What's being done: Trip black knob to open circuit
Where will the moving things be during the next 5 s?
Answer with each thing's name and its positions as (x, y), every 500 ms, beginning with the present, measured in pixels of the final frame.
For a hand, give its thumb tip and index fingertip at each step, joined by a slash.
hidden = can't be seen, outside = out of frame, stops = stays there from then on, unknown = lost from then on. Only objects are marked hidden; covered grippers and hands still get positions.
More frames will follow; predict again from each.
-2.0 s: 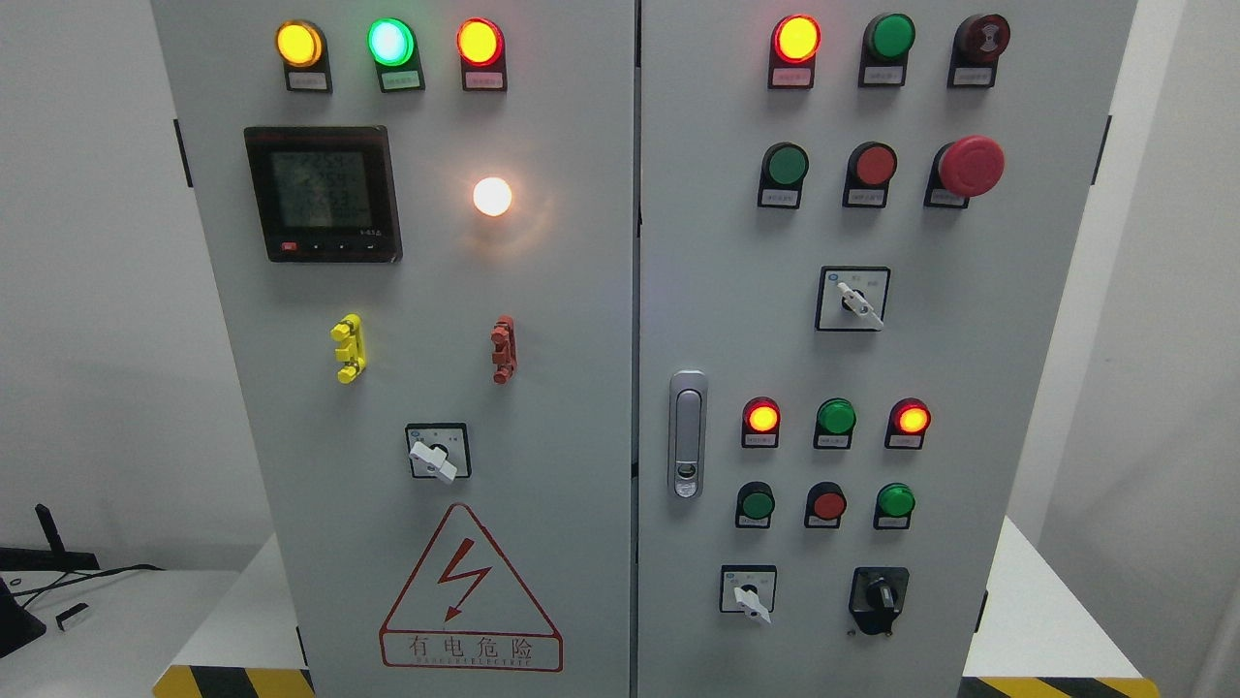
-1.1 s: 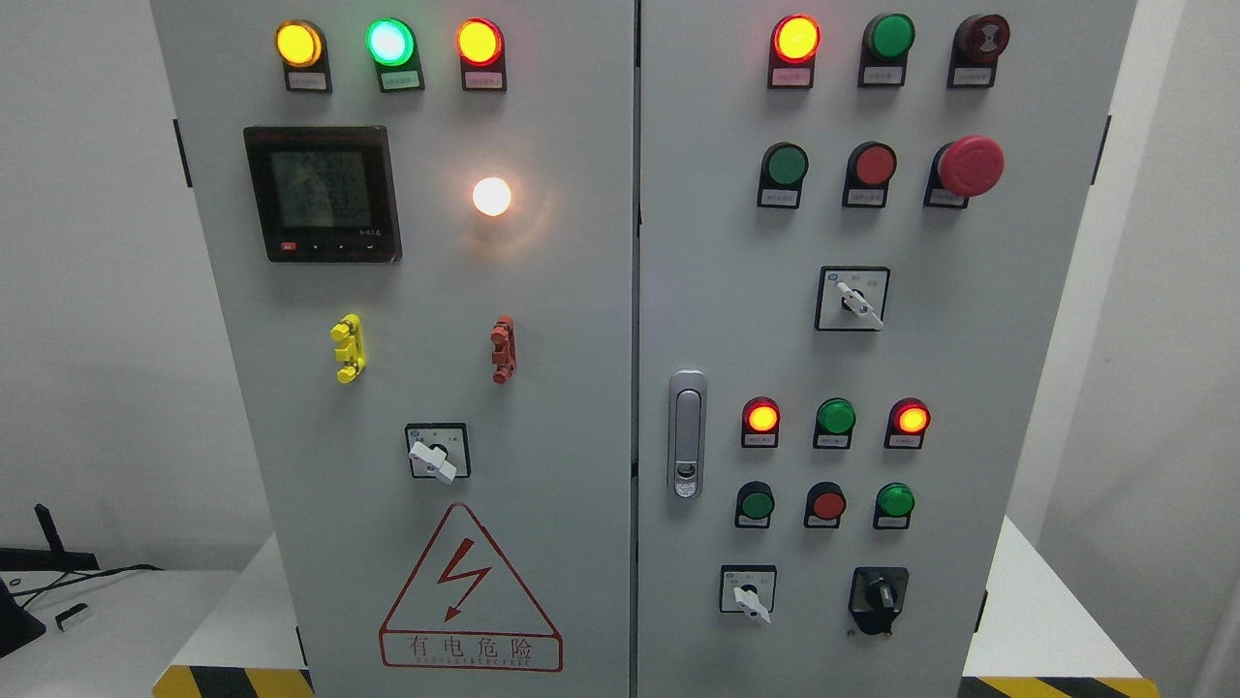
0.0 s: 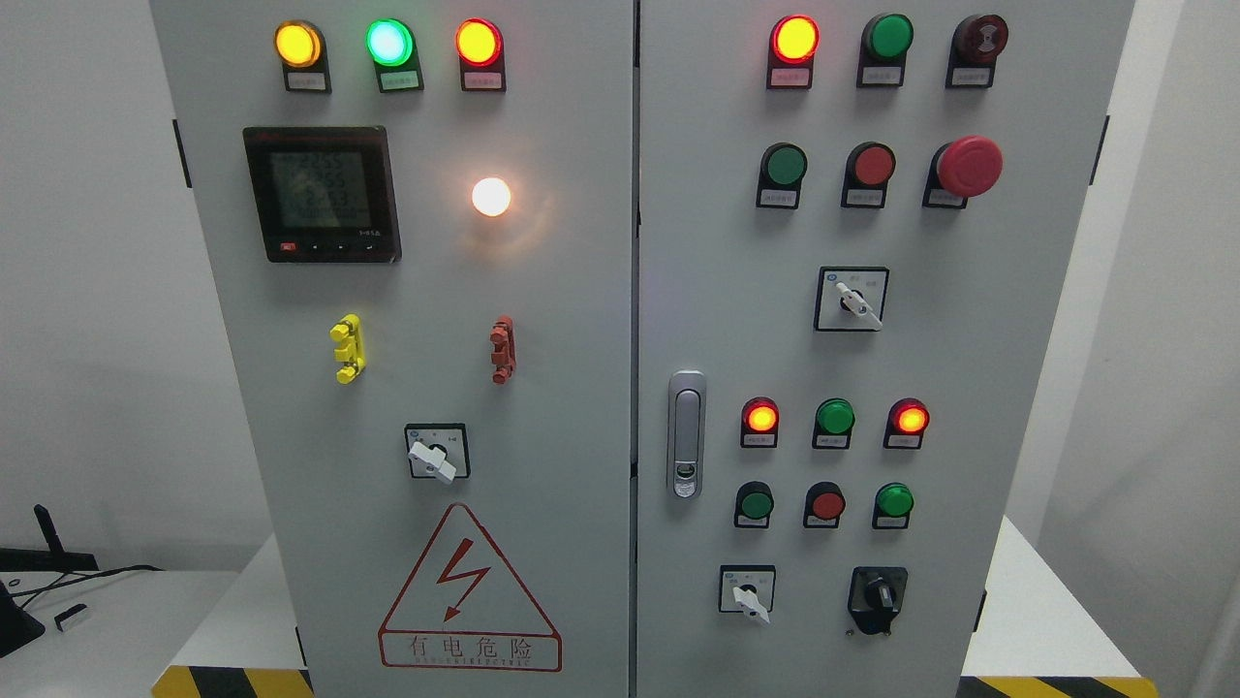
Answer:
grey robot hand: outside outside outside outside outside outside (934, 696)/(967, 663) (908, 685)/(941, 654) (889, 663)/(919, 632) (883, 652)/(910, 623) (881, 645)/(903, 619)

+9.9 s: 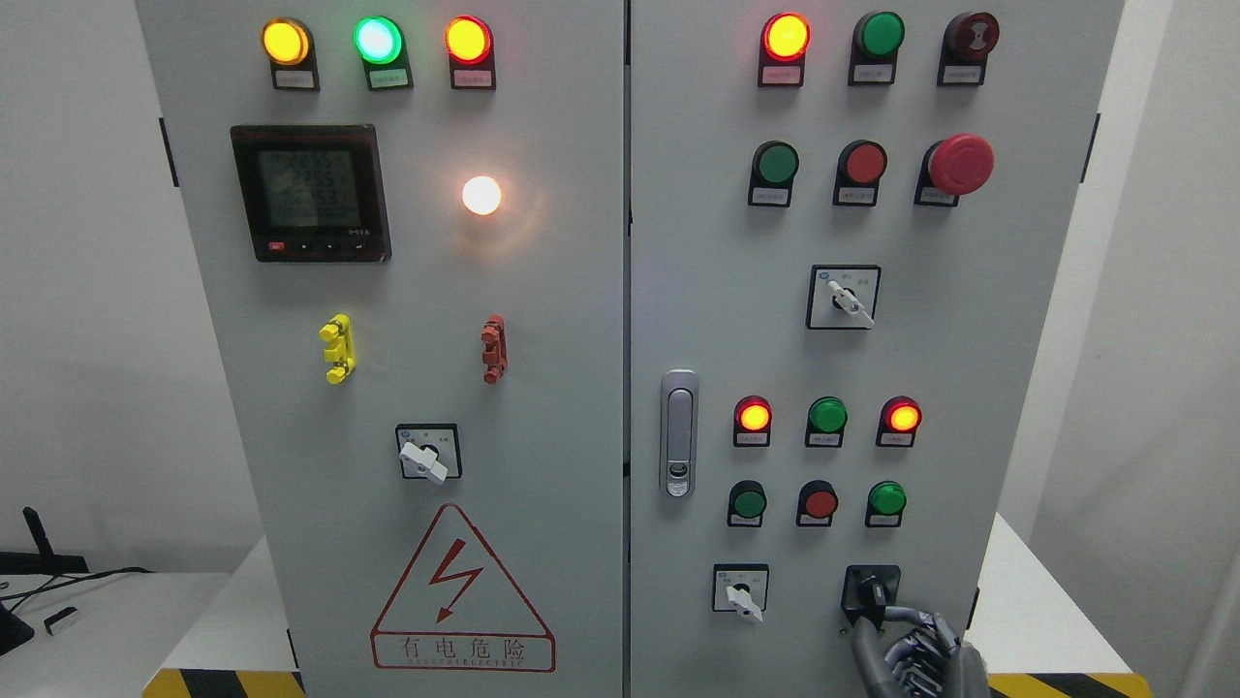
grey robot hand: (862, 620)/(882, 613) (861, 620)/(881, 614) (859, 620)/(880, 614) (857, 620)/(878, 614) (850, 620)/(873, 613) (840, 620)/(868, 612) stops

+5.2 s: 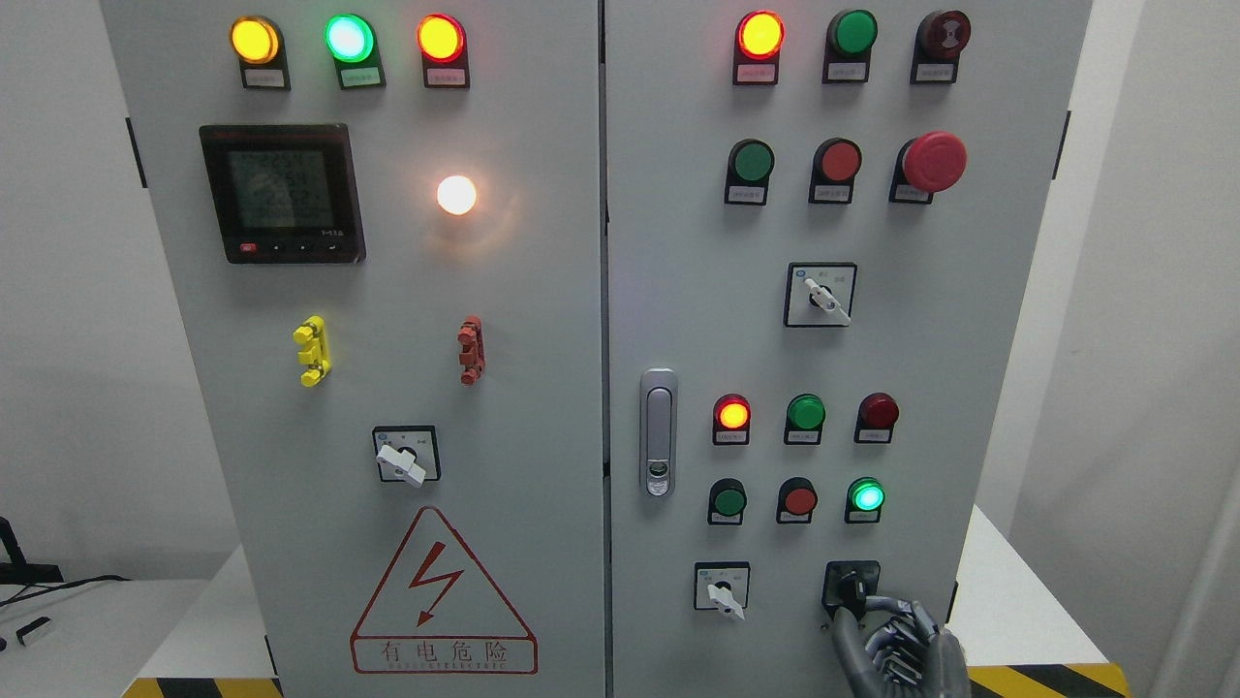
grey robot hand: (843, 611)/(864, 603) (846, 613)/(867, 603) (848, 615)/(870, 603) (851, 618)/(873, 604) (854, 623)/(877, 608) (855, 624)/(879, 608) (859, 627)/(882, 608) (871, 640)/(894, 617) outside outside outside

